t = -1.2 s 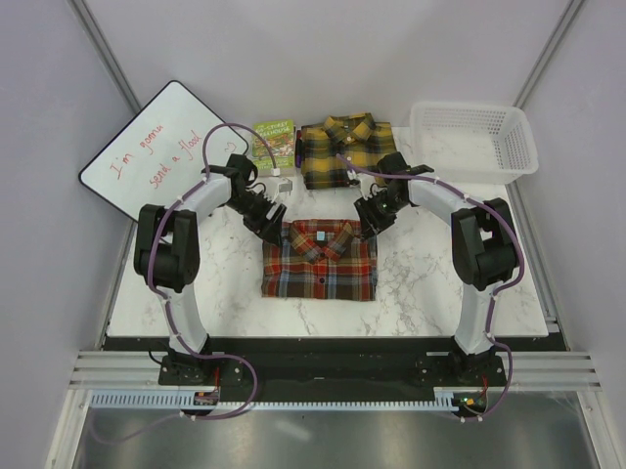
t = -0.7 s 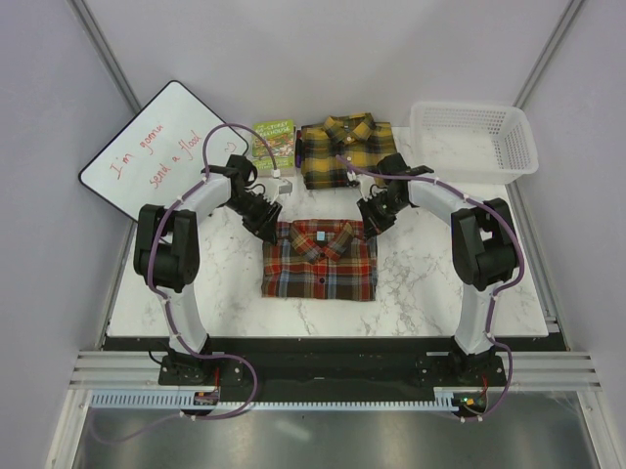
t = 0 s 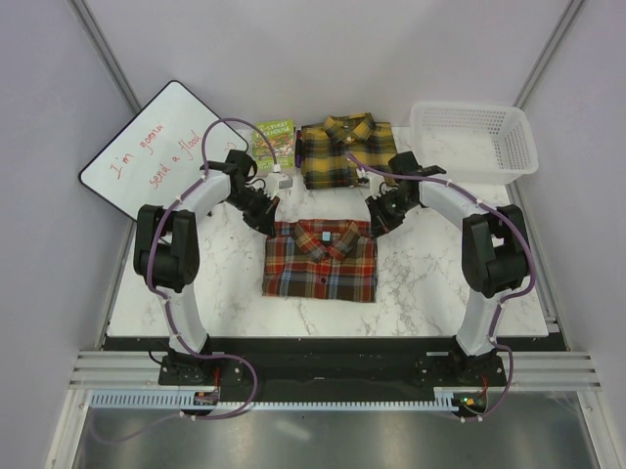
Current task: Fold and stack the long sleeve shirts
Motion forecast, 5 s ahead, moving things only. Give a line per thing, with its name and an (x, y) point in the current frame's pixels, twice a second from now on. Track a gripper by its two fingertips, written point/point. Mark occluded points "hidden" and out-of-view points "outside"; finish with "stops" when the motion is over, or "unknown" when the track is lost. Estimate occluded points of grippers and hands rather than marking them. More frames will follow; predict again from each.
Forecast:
red plaid shirt: (321, 260) (321, 259) (321, 259) (321, 259) (321, 259) (321, 259) (321, 259) (322, 257) (328, 245) (338, 201) (347, 156)
robot's left gripper: (275, 236)/(275, 236) (272, 230)/(272, 230) (249, 238)/(270, 241) (255, 250)/(275, 249) (263, 238)/(278, 235) (265, 243)/(280, 238) (268, 249)/(279, 243) (277, 248)/(277, 248) (280, 233)/(280, 233) (291, 184)/(291, 184) (306, 136)/(306, 136)
robot's right gripper: (372, 237)/(372, 237) (372, 239)/(372, 239) (373, 230)/(392, 225) (368, 247)/(386, 248) (364, 237)/(374, 238) (359, 239)/(374, 241) (363, 243)/(374, 245) (369, 247)/(369, 247) (377, 227)/(377, 227) (387, 185)/(387, 185) (395, 139)/(395, 139)

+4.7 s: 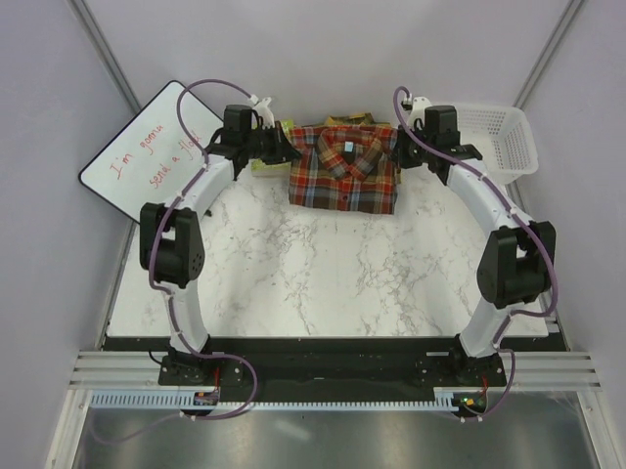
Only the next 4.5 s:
red plaid shirt: (344, 168) (350, 144) (351, 146) stops
robot's left gripper: (300, 156)/(300, 156) (307, 133)/(307, 133) (308, 133)/(308, 133) (309, 133)/(309, 133) (299, 131)/(310, 130) (296, 113)/(301, 114) (310, 137)/(314, 138) (292, 131)/(306, 130) (250, 69)/(282, 76) (251, 210)/(277, 217)
robot's right gripper: (391, 157)/(391, 157) (395, 125)/(395, 125) (395, 127)/(395, 127) (393, 125)/(393, 125) (384, 124)/(405, 121) (381, 104)/(398, 101) (377, 127)/(388, 125) (374, 131)/(391, 129) (398, 63)/(435, 50) (399, 215)/(427, 202)

